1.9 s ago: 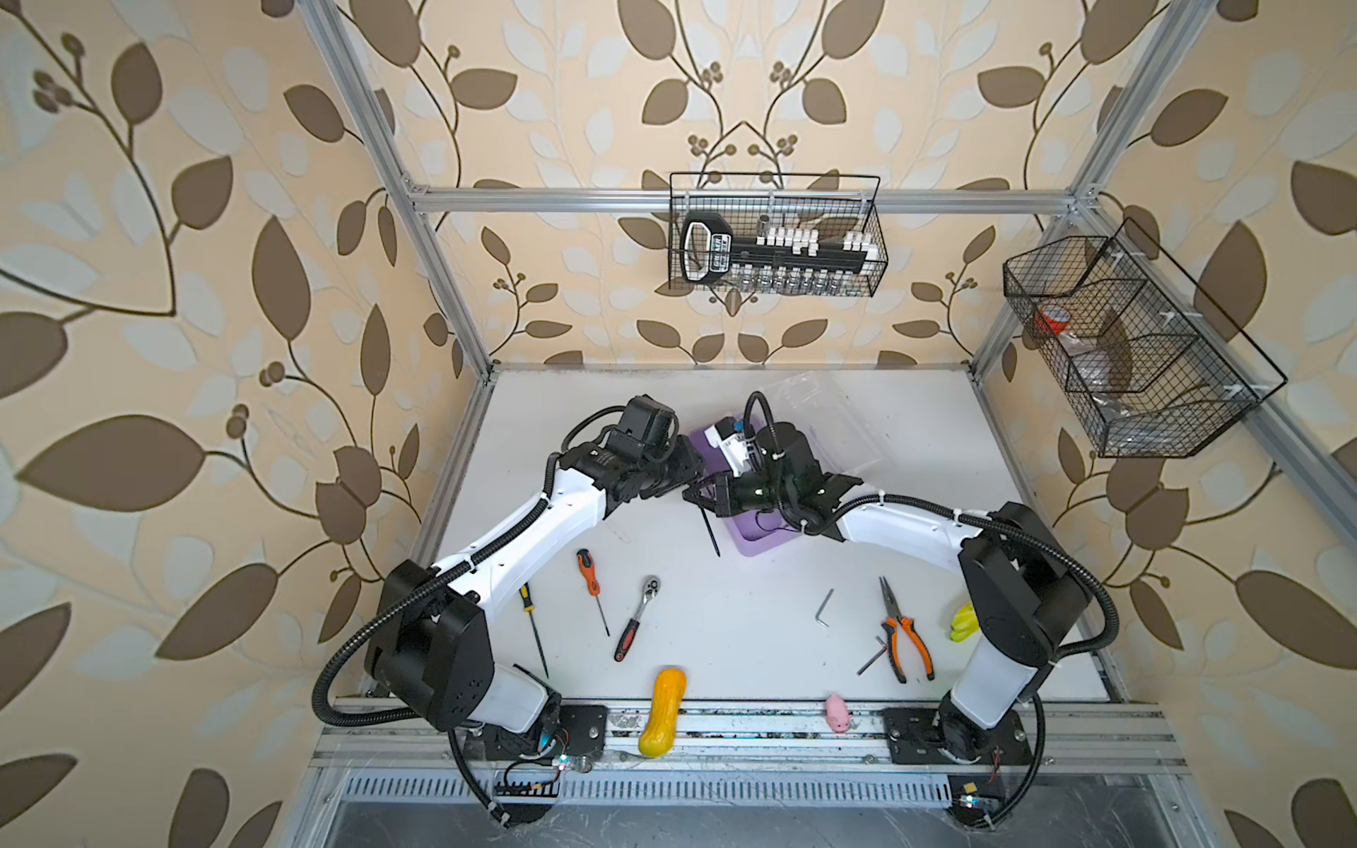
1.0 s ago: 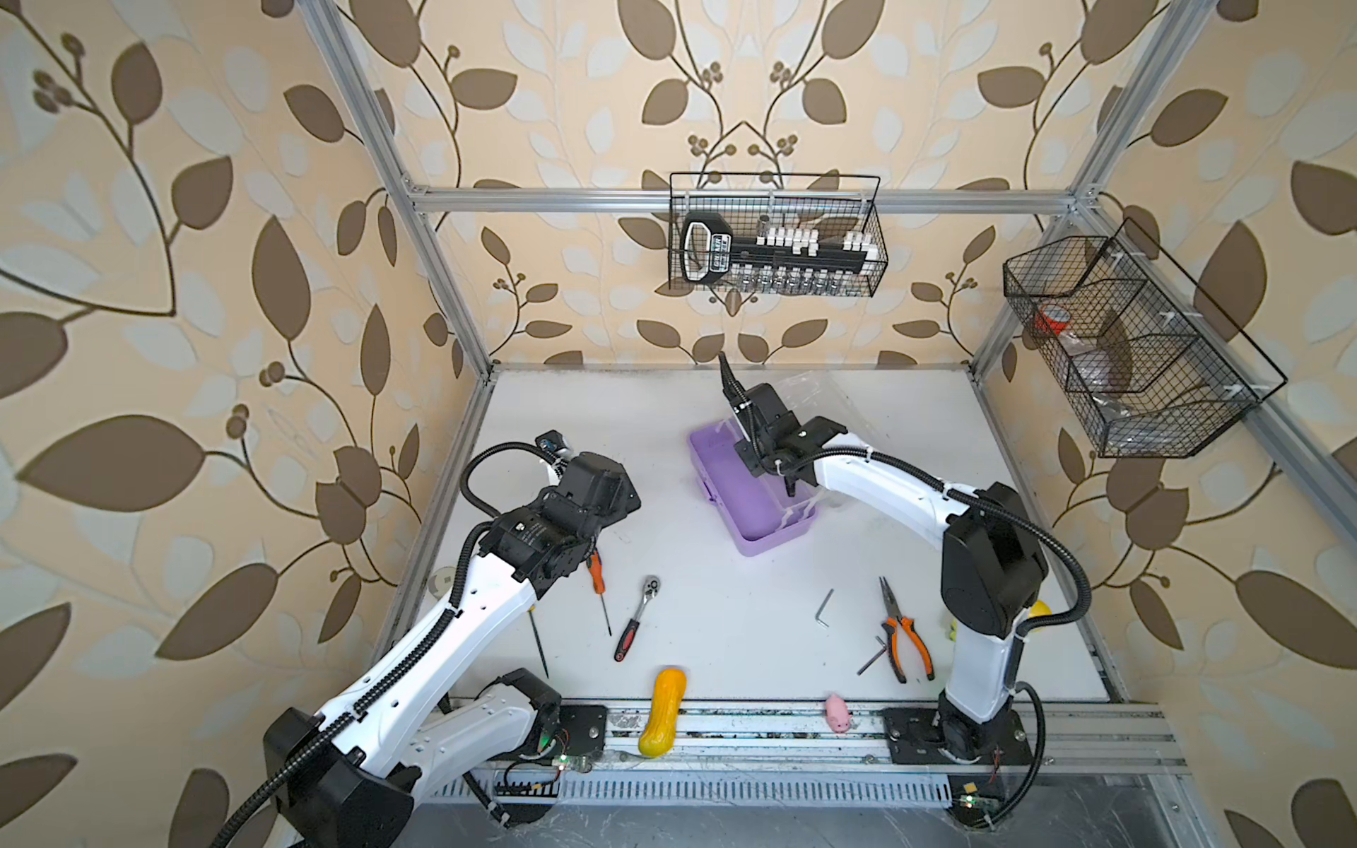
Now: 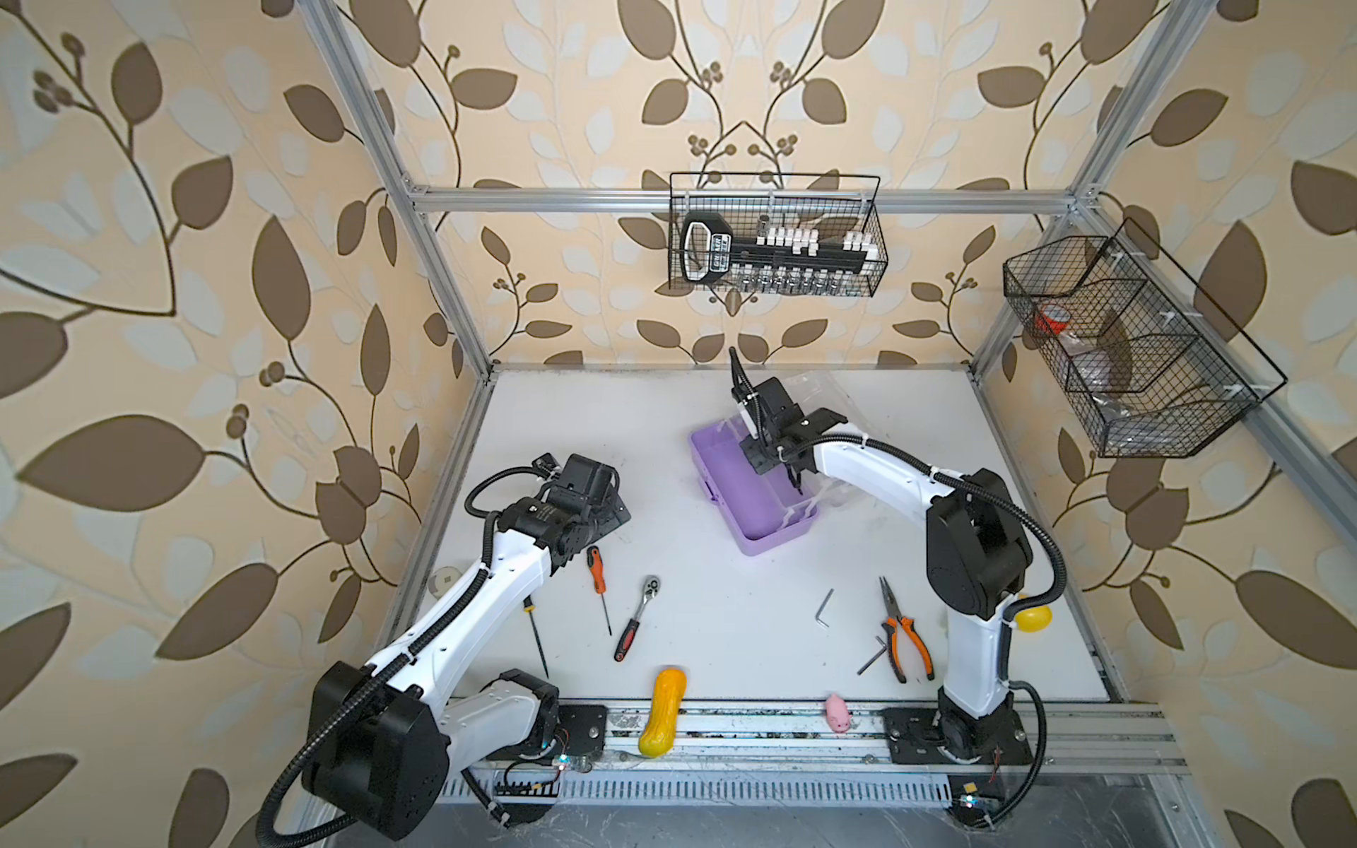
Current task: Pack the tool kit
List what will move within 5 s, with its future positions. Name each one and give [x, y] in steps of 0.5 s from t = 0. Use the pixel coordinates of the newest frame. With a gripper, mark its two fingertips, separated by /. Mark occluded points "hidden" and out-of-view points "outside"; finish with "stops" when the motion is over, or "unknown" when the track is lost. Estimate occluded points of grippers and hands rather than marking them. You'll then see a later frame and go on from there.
small orange-handled screwdriver: [600, 585] [600, 586] [599, 586] [609, 566] [644, 526] [664, 513] [683, 506] [732, 471] [775, 456] stops
left gripper: [602, 519]/[625, 519] [573, 566]/[603, 555] [584, 574]/[600, 568] [593, 555]/[609, 548] [632, 509]/[644, 503] [654, 492]/[664, 484] [661, 479]/[673, 476] [632, 440]/[650, 472] [616, 450]/[635, 486] [618, 468]/[638, 497] [613, 551]/[636, 547]
right gripper: [765, 456]/[787, 452] [774, 427]/[785, 459] [773, 437]/[788, 471] [754, 448]/[773, 481] [686, 492]/[704, 511] [664, 504]/[677, 516] [671, 496]/[679, 505] [721, 473]/[733, 477] [761, 460]/[777, 456] [763, 455]/[783, 457] [774, 430]/[784, 462]

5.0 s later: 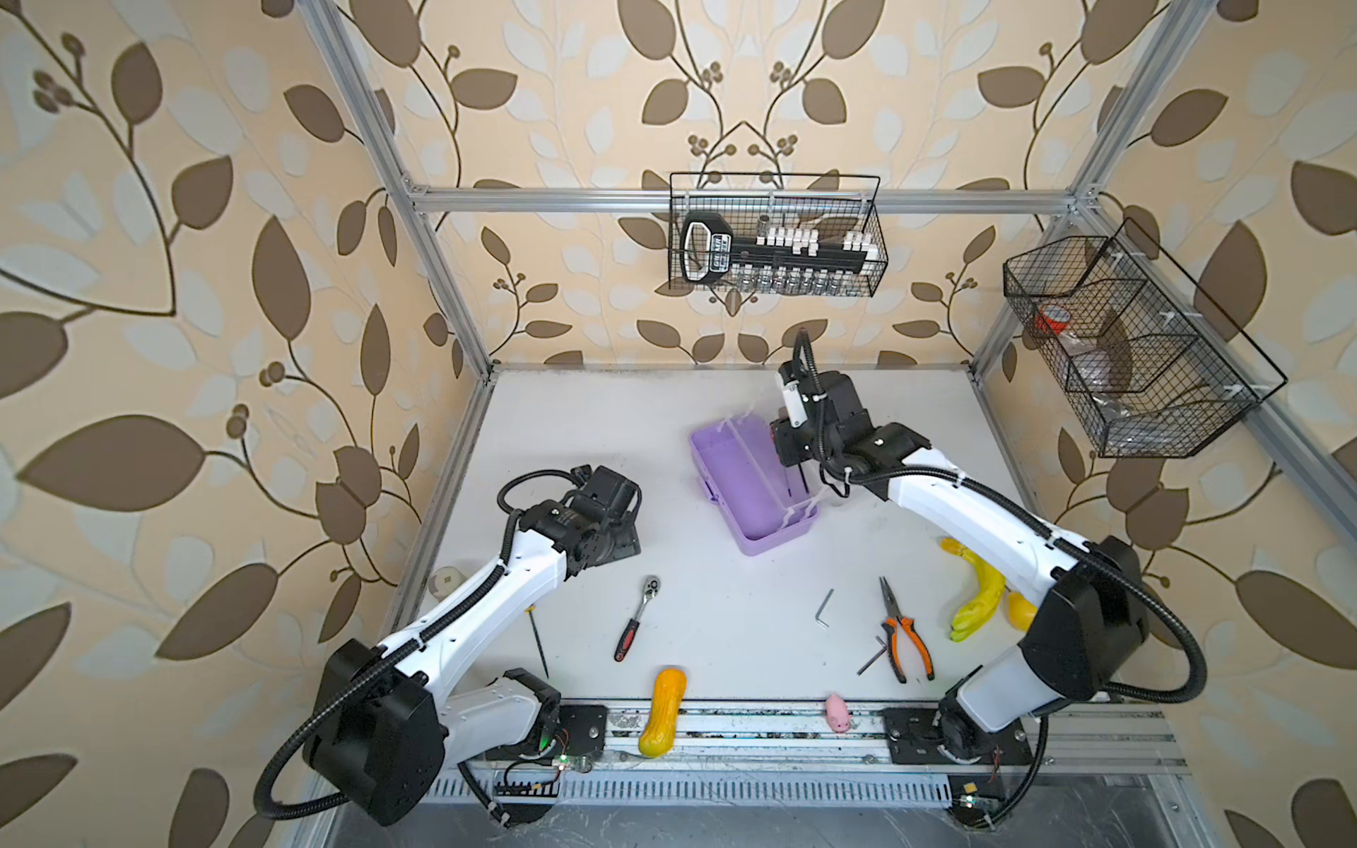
ratchet wrench with red and black handle: [636, 619] [636, 619] [649, 604] [658, 561] [674, 522] [688, 507] [689, 492] [780, 465] [810, 439] stops
left gripper: [613, 551]/[636, 547] [632, 615]/[666, 615] [640, 602]/[659, 602] [650, 559]/[668, 558] [667, 519]/[681, 514] [680, 500]/[691, 494] [681, 458]/[695, 486] [656, 433]/[671, 467] [651, 435]/[664, 469] stops
right gripper: [774, 430]/[784, 462] [784, 437]/[801, 469] [782, 437]/[801, 471] [772, 456]/[792, 483] [736, 491]/[758, 509] [688, 520]/[708, 535] [680, 511]/[692, 521] [757, 472]/[769, 471] [798, 447]/[811, 442] [804, 441]/[816, 437] [798, 446]/[822, 439]

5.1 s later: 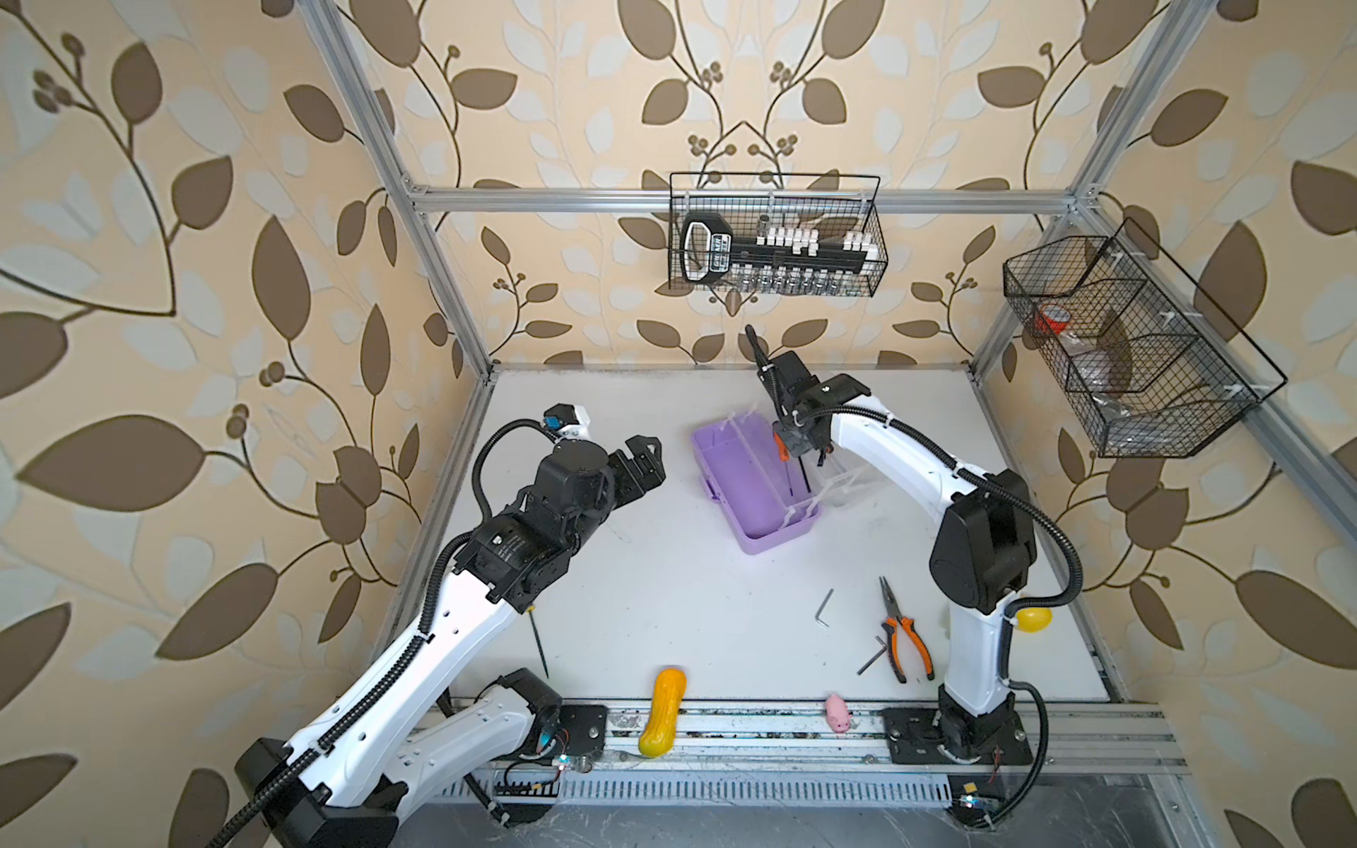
small silver hex key: [823, 608] [823, 608] [823, 608] [823, 608] [823, 608] [823, 608] hidden hidden [821, 581] hidden [812, 695]
left gripper: [649, 439]/[662, 475] [647, 439]/[662, 475] [647, 439]/[664, 473] [653, 443]/[666, 475] [758, 542]/[750, 576] [834, 597]/[817, 625] [852, 619]/[838, 636] [845, 603]/[834, 611] [827, 564]/[817, 570] [807, 498]/[800, 511] [790, 507]/[782, 524]
right gripper: [797, 447]/[823, 439] [840, 382]/[842, 413] [806, 403]/[812, 430] [797, 407]/[806, 435] [845, 463]/[858, 501] [867, 519]/[882, 558] [884, 525]/[897, 568] [880, 524]/[896, 568] [866, 527]/[885, 566] [832, 523]/[862, 559] [813, 528]/[845, 565]

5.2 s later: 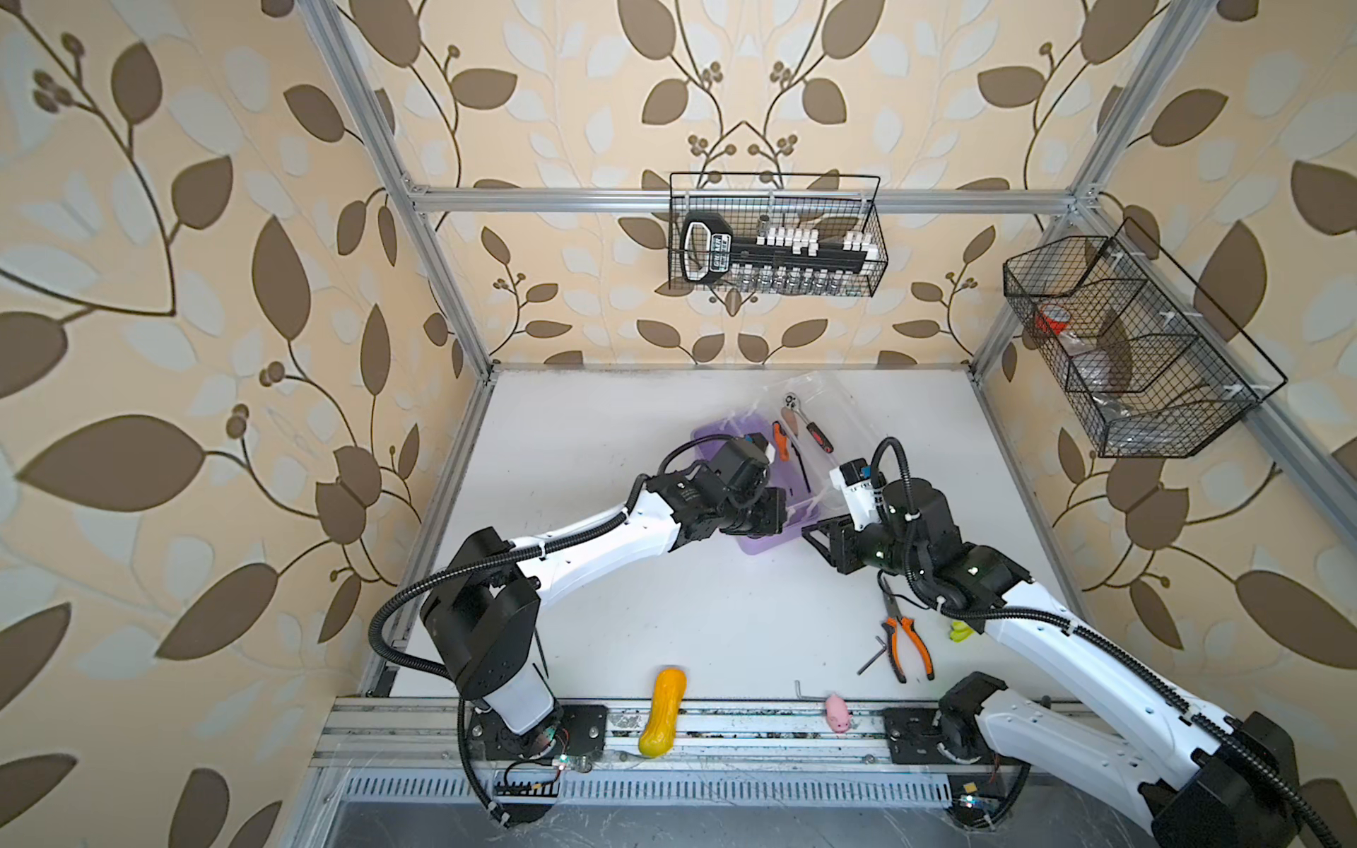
small silver hex key: [812, 695] [812, 695] [812, 695] [812, 695] hidden hidden hidden hidden [807, 643] [784, 616] [778, 615]
left gripper: [782, 511]/[774, 530] [778, 566]/[764, 593] [810, 658]/[786, 684] [821, 680]/[799, 701] [821, 685]/[804, 699] [821, 688]/[808, 696] [820, 676]/[807, 680] [819, 664]/[806, 664] [800, 636]/[787, 634] [773, 610]/[754, 608] [761, 601]/[728, 599]
right gripper: [804, 530]/[838, 568] [827, 537]/[855, 571] [856, 520]/[880, 556] [871, 506]/[897, 545] [870, 505]/[897, 545] [869, 505]/[897, 545] [868, 505]/[897, 545] [868, 505]/[897, 545] [863, 509]/[894, 549] [833, 556]/[865, 596] [802, 609]/[822, 648]

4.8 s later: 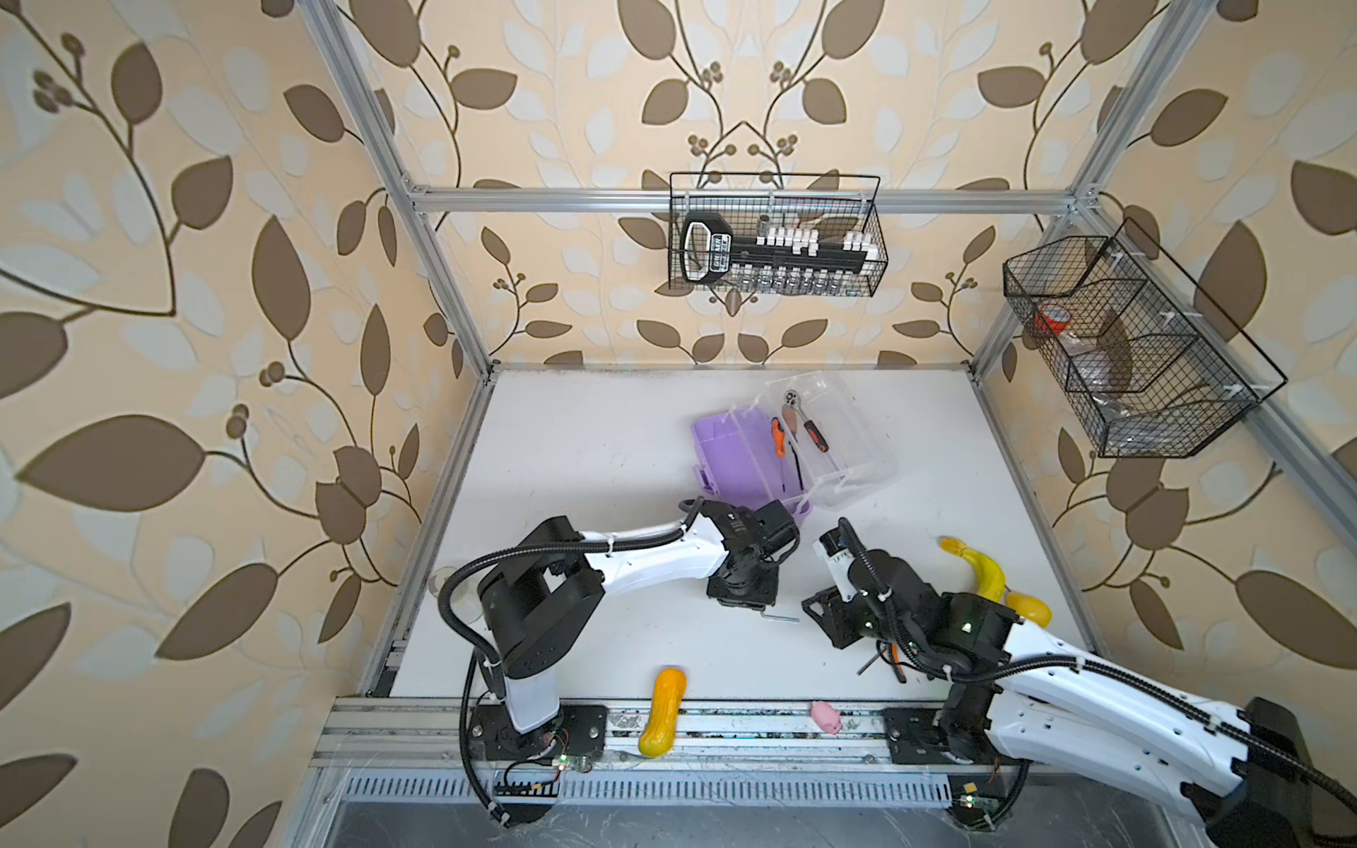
left gripper: [768, 606]/[740, 604] [736, 582]/[713, 590] [697, 556]/[690, 580] [689, 558]/[681, 581] [689, 558]/[681, 581] [685, 558]/[676, 581] [693, 555]/[685, 579] [689, 549]/[681, 572] [685, 545]/[676, 568] [726, 568]/[716, 591] [768, 591]/[755, 614]
right gripper: [804, 604]/[835, 644] [790, 613]/[809, 650] [767, 619]/[787, 654] [753, 622]/[771, 651] [742, 620]/[758, 642] [753, 558]/[765, 572] [806, 422]/[816, 437] [816, 396]/[825, 409] [810, 392]/[825, 411] [823, 425]/[834, 452] [837, 458]/[844, 492]

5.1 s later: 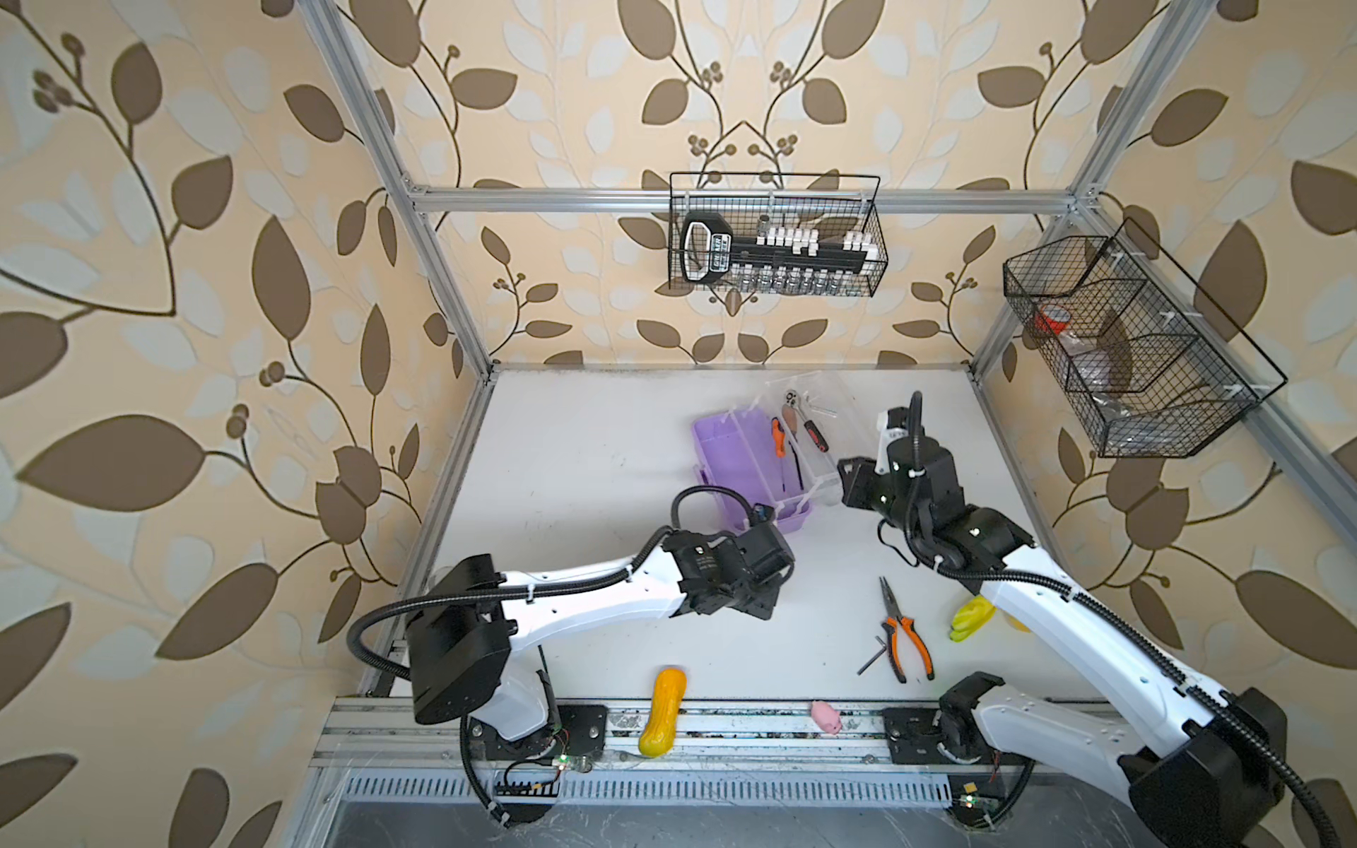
dark steel hex key: [874, 655] hidden hidden hidden hidden hidden hidden hidden hidden hidden [768, 596]
orange-handled pliers: [903, 632] [903, 632] [903, 632] [903, 632] [903, 632] [889, 632] [855, 627] [834, 618] stops
left gripper: [776, 596]/[763, 619] [813, 623]/[799, 643] [850, 649]/[835, 667] [886, 676]/[871, 691] [846, 654]/[834, 663] [804, 635]/[793, 642] [758, 627]/[748, 633] [729, 619]/[719, 627] [729, 602]/[721, 611] [746, 581]/[738, 595] [751, 577]/[740, 598]
right gripper: [840, 464]/[846, 500] [857, 500]/[864, 535] [874, 536]/[881, 570] [890, 572]/[899, 604] [885, 579]/[896, 600] [872, 584]/[885, 595] [839, 580]/[854, 586] [808, 556]/[825, 573] [787, 533]/[806, 565] [751, 551]/[771, 571] [746, 545]/[763, 566]

